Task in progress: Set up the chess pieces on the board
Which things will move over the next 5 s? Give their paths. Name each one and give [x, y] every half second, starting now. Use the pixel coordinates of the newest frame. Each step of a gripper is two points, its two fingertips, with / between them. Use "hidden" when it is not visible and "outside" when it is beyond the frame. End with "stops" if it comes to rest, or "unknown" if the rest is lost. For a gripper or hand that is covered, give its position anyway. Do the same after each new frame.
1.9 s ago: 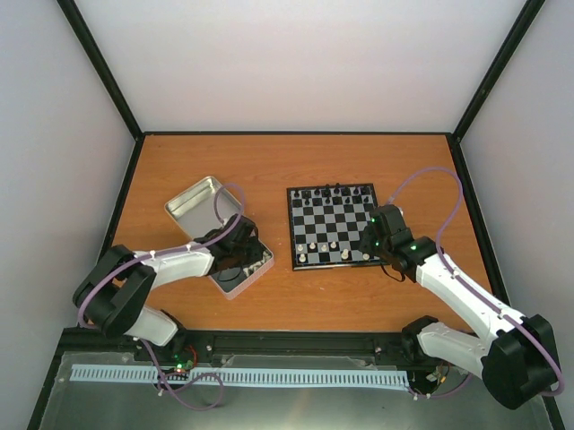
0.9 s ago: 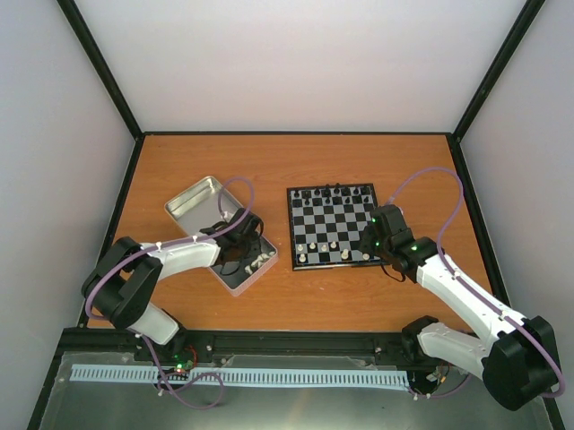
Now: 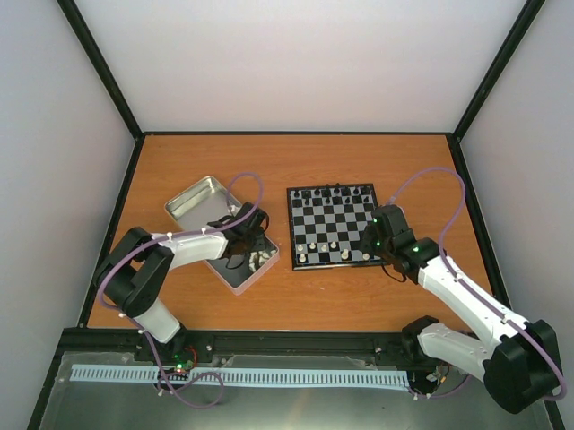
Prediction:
tall white chess piece: [254, 256] [252, 251] [254, 236] [257, 228] [257, 228] [255, 228] [255, 229] [254, 230] [256, 233] stops
left gripper: [261, 251]/[252, 254] [258, 246]/[251, 251] [253, 230]/[250, 239] [256, 221]/[253, 228] [256, 221]/[254, 228] [256, 225]/[252, 231] [256, 226]/[252, 232] [254, 225]/[251, 232] stops
right gripper: [361, 242]/[363, 253] [349, 241]/[353, 252] [311, 237]/[320, 252] [265, 233]/[275, 246] [257, 229]/[261, 237] [254, 228]/[258, 234] [255, 230]/[257, 236] [255, 232]/[257, 238] stops

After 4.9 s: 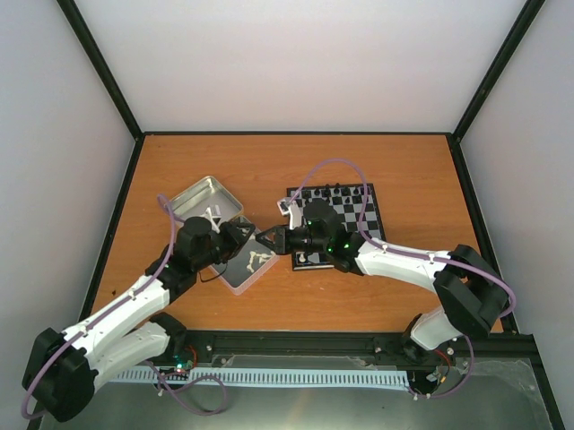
tall white chess piece: [254, 236] [269, 239] hidden [344, 256] [346, 259] [341, 261] [353, 260] [355, 256] [347, 255] [339, 255] [337, 254]
left gripper: [256, 227]/[250, 236] [247, 225]/[242, 239] [248, 233]/[245, 249] [250, 235]/[247, 251] [251, 236]/[248, 251] [252, 236]/[247, 251] stops
right gripper: [255, 236]/[257, 240] [271, 237]/[273, 242] [330, 244]/[334, 249] [341, 249]/[346, 253] [343, 254]/[349, 256] [338, 257]/[345, 259] [349, 257]/[357, 257] [351, 253]/[359, 253] [344, 252]/[351, 253] [336, 251]/[344, 253] [331, 251]/[338, 253]

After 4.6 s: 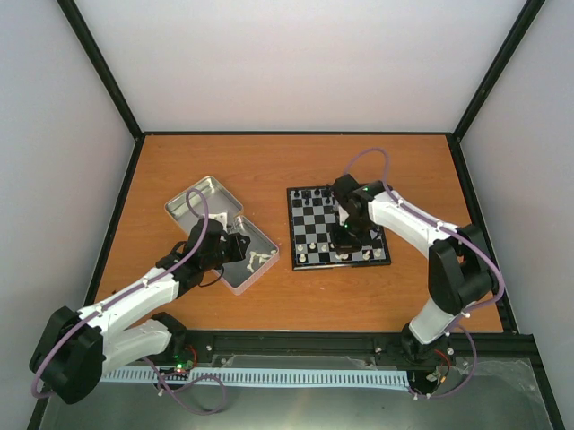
left gripper: [250, 238]/[245, 254] [255, 240]/[250, 255] [260, 242]/[255, 256] [264, 244]/[260, 256] [269, 245]/[265, 257] [273, 247]/[270, 258] [278, 249]/[274, 258] [283, 250]/[279, 259] [287, 252]/[284, 260] [292, 254]/[289, 260] [296, 255]/[293, 261]
right gripper: [334, 251]/[342, 253] [329, 251]/[337, 253] [325, 250]/[332, 253] [320, 250]/[328, 253] [316, 250]/[323, 254] [312, 250]/[318, 254] [307, 250]/[314, 254] [303, 250]/[309, 255] [299, 249]/[304, 255] [294, 249]/[300, 255] [290, 250]/[295, 255]

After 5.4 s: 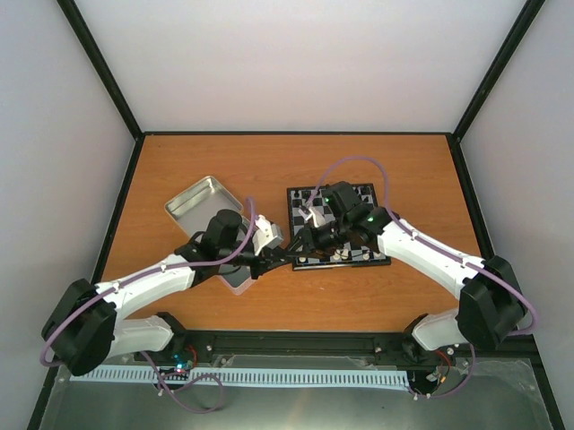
white pawn: hidden hidden hidden [344, 313] [348, 305] [350, 298] [348, 298] [347, 295] [344, 291] hidden [290, 228]
left gripper: [294, 255]/[291, 261] [294, 256]/[291, 262] [290, 252]/[286, 260] [283, 241]/[274, 252] [274, 228]/[265, 246] [268, 219]/[260, 242] [268, 220]/[260, 243] [269, 223]/[260, 245] [272, 229]/[263, 251] [277, 235]/[268, 253] [275, 231]/[268, 247]
right gripper: [286, 252]/[292, 256] [286, 253]/[292, 257] [292, 254]/[298, 258] [307, 254]/[312, 262] [330, 276]/[338, 280] [345, 295]/[354, 295] [344, 295]/[352, 296] [343, 293]/[350, 294] [336, 279]/[342, 282] [313, 245]/[316, 251] [290, 224]/[292, 230]

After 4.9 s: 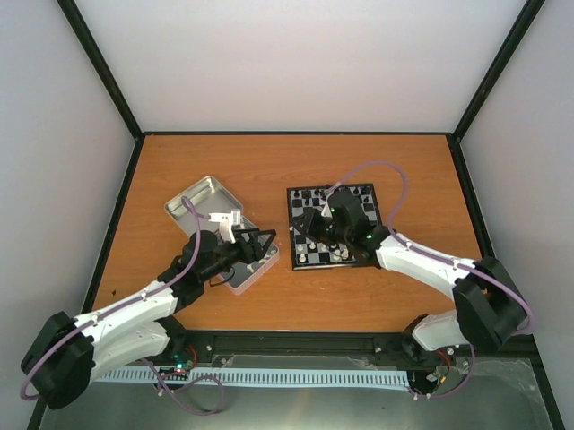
white pawn: [291, 228] [276, 226] [272, 228] [269, 229] [270, 229] [274, 235] hidden hidden hidden hidden hidden
left gripper: [275, 231]/[268, 247] [275, 234]/[269, 245] [274, 230]/[270, 239] [271, 229]/[268, 236] [269, 229]/[267, 234] [273, 234]/[272, 239] [308, 244]/[303, 248] [321, 251]/[316, 254] [323, 255]/[318, 258] stops
right gripper: [291, 224]/[294, 230] [276, 220]/[279, 228] [270, 224]/[275, 231] [268, 225]/[272, 232] [277, 217]/[283, 232] [322, 199]/[325, 214] [375, 211]/[372, 228] [396, 222]/[386, 243] [396, 225]/[386, 246] stops

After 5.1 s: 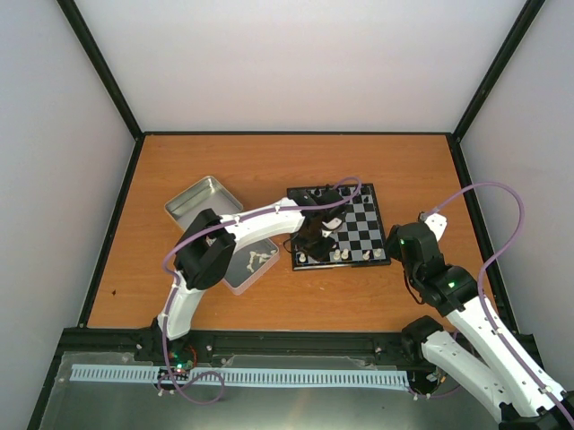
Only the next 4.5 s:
left gripper: [326, 256]/[320, 260] [328, 254]/[322, 258] [339, 234]/[333, 237] [360, 207]/[355, 210] [361, 217]/[356, 220] [354, 232]/[348, 235] [347, 242]/[341, 244] [347, 243]/[340, 245] [334, 230]/[325, 233] [291, 238]/[281, 241]
right gripper: [394, 226]/[385, 247] [396, 226]/[386, 247] [406, 222]/[394, 244] [419, 216]/[406, 240] [420, 218]/[406, 242] [416, 220]/[403, 244] [414, 221]/[402, 245] [414, 221]/[401, 245] [407, 221]/[396, 244] [391, 220]/[382, 243]

